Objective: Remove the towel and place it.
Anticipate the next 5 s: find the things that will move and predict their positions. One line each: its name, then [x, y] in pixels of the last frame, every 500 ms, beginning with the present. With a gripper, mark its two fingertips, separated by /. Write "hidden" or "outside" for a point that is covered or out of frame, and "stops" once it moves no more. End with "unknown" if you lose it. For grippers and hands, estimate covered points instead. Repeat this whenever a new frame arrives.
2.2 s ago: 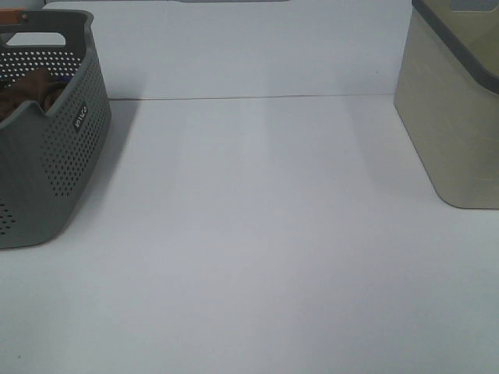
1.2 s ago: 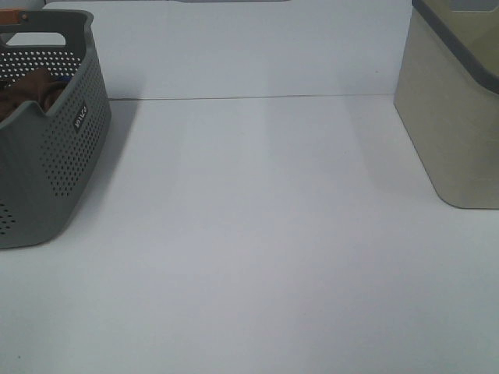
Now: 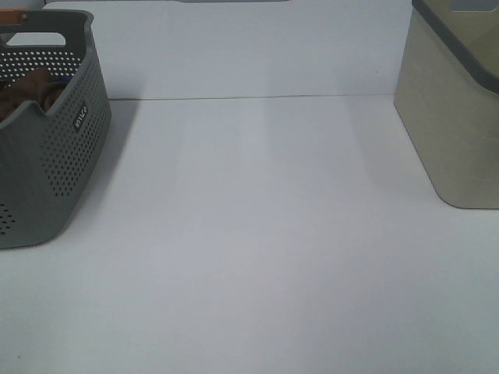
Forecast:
left gripper: outside outside outside outside outside outside outside outside [0, 50]/[6, 52] [0, 77]/[14, 77] [0, 89]/[13, 88]

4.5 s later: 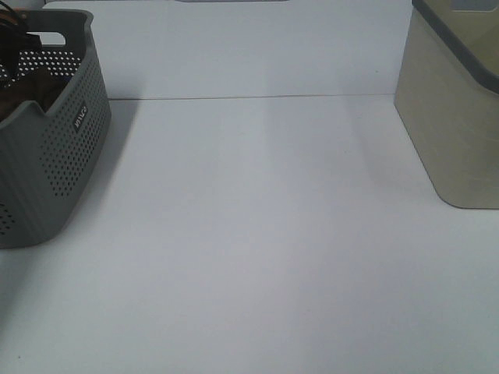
brown towel: [28, 93] [28, 93] [28, 93] [28, 93] [26, 89] [24, 81] [30, 60] [48, 50] [96, 57] [143, 65] [181, 69]
left gripper: [0, 79]/[15, 79] [0, 90]/[13, 88] [1, 91]/[10, 90] [2, 92]/[7, 91] outside outside outside outside outside outside outside

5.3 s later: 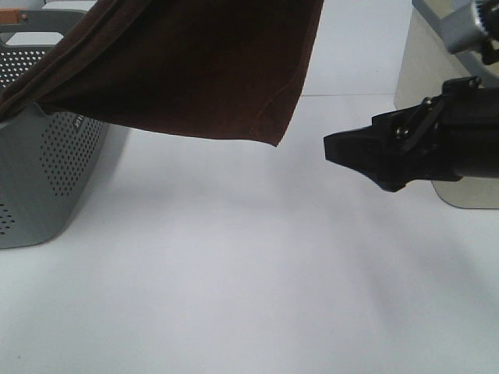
brown towel: [189, 65] [195, 67] [197, 68] [199, 68] [203, 69] [204, 70] [202, 70] [202, 69] [201, 77] [199, 94] [205, 104]
right gripper: [325, 153]/[325, 143] [278, 154]/[278, 143] [277, 141]/[284, 124] [280, 126]/[293, 103] [280, 113]/[297, 83] [278, 127]/[301, 93] [271, 144]/[289, 123] [266, 134]/[281, 118] [258, 137]/[269, 121] [245, 149]/[250, 130] [250, 180]/[246, 164]

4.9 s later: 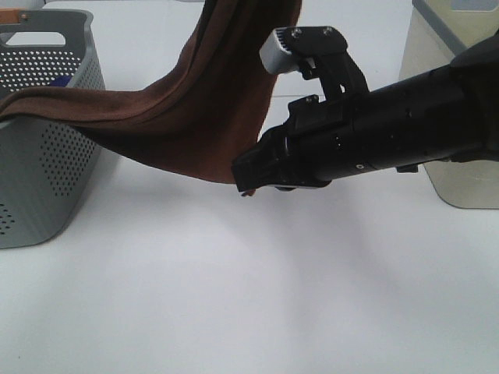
brown towel: [200, 103] [245, 108] [347, 108] [288, 109] [241, 112] [262, 126] [260, 81] [257, 67] [256, 69] [259, 78] [270, 118]
right gripper: [237, 184]/[233, 168] [324, 156]/[320, 142] outside outside outside outside outside outside outside outside [474, 66]/[477, 56]

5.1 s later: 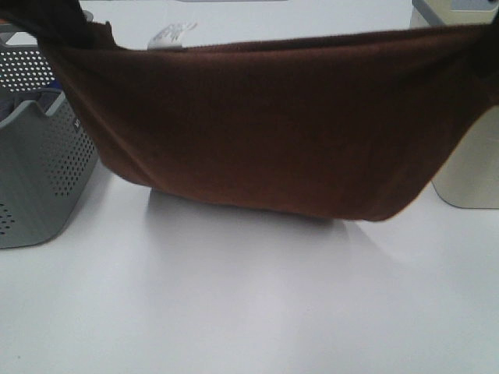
brown towel: [271, 123] [268, 195] [255, 253] [238, 274] [242, 274] [247, 272] stops
left gripper: [84, 47]/[93, 43] [90, 196]/[100, 192] [97, 352]/[107, 350] outside outside [43, 308]/[80, 314] [77, 209]/[118, 216] [110, 144]/[157, 151] [131, 131]/[176, 138] [140, 144]/[180, 150] [147, 154]/[176, 158]
right gripper: [474, 66]/[477, 56] outside outside outside outside [444, 313]/[460, 337] [400, 229]/[418, 242] [345, 156]/[369, 157] [322, 137]/[347, 134] [320, 147]/[344, 143] [319, 149]/[343, 145]

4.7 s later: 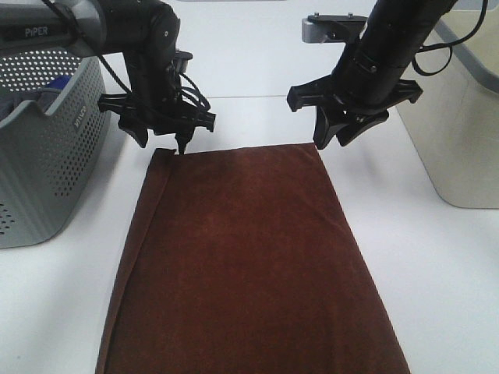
brown towel: [248, 271] [248, 271] [248, 271] [248, 270] [241, 260] [232, 253] [225, 252] [225, 252] [225, 250] [247, 241] [257, 237]
left gripper: [143, 148]/[182, 154] [149, 157]/[173, 160] [155, 164]/[166, 165] [157, 147]/[162, 147] [168, 98]/[173, 98] [166, 71]/[172, 71] [153, 65]/[158, 65] [153, 65]/[158, 65] [153, 65]/[158, 65] [165, 65]/[171, 65] [185, 66]/[190, 65]
right gripper: [319, 150]/[343, 146] [319, 149]/[343, 145] [320, 149]/[343, 145] [321, 148]/[344, 144] [329, 142]/[352, 137] [320, 146]/[347, 140] [299, 157]/[331, 152] [289, 155]/[310, 153] [293, 154]/[302, 153] [325, 122]/[329, 122] [333, 94]/[338, 95]

